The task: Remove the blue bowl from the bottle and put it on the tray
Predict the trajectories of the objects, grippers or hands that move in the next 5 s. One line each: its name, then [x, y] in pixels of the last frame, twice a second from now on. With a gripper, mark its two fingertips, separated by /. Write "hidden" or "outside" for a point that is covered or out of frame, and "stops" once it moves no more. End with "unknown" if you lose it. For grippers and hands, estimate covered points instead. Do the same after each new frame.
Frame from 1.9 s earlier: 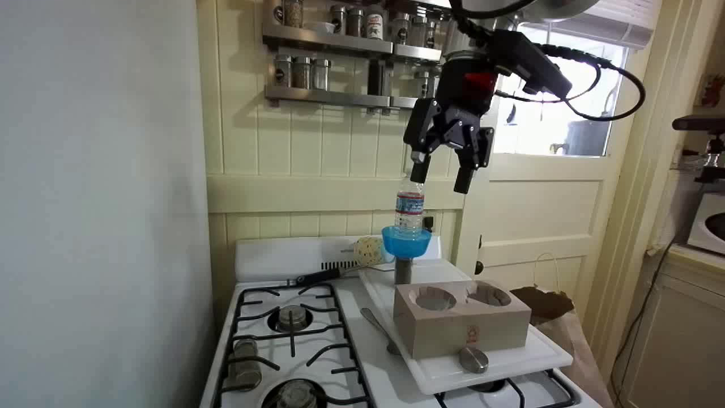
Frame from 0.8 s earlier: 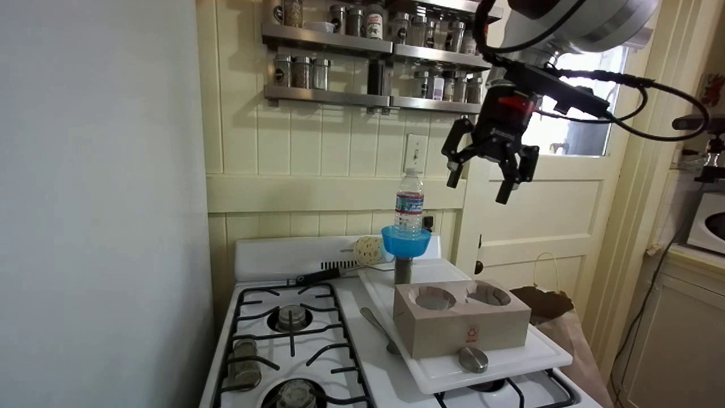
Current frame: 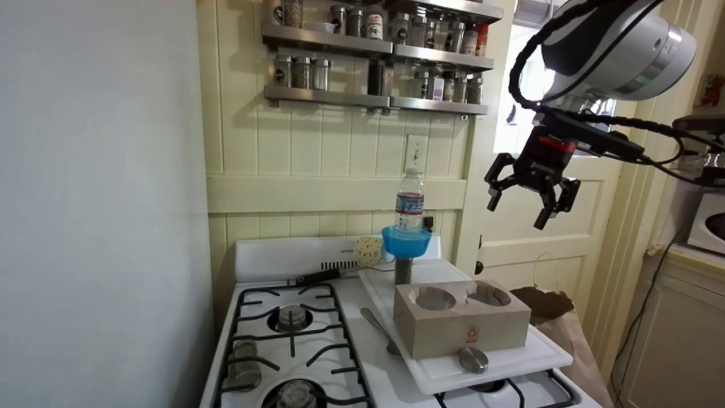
gripper: [537, 229]/[493, 213] [541, 216]/[505, 198] [535, 215]/[510, 194] [529, 214]/[505, 194] [490, 215]/[475, 191] [482, 220]/[467, 196] [463, 231]/[446, 210] [456, 235]/[438, 216] [446, 242]/[428, 224] [440, 246]/[427, 233] [439, 245]/[427, 233]

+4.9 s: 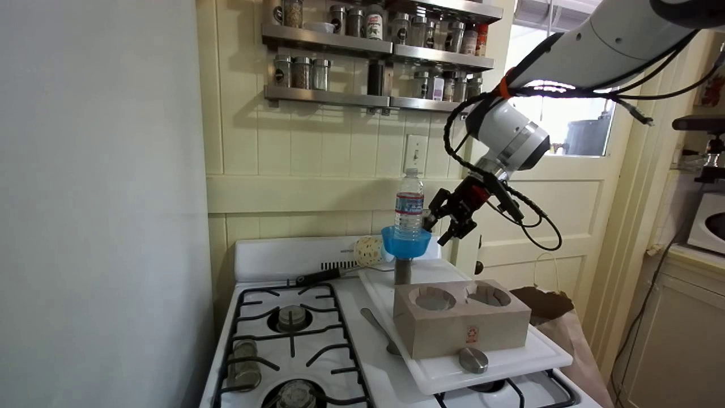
blue plastic bowl: [406, 241] [408, 239] [410, 236] [416, 232] [448, 232] [452, 243] [453, 256] [452, 267] stops
clear plastic water bottle: [409, 210] [415, 208] [422, 206] [428, 203] [460, 204] [461, 215] [458, 227] [454, 238] [447, 241] stops
gripper: [440, 246]/[426, 232] [433, 243]/[428, 237] [430, 242]/[429, 241] [435, 239]/[434, 238] [468, 235]/[467, 235] [478, 261]/[477, 260] [471, 268]/[470, 267] [478, 269]/[474, 268] [484, 268]/[463, 258] [489, 264]/[460, 250] [499, 255]/[470, 236]

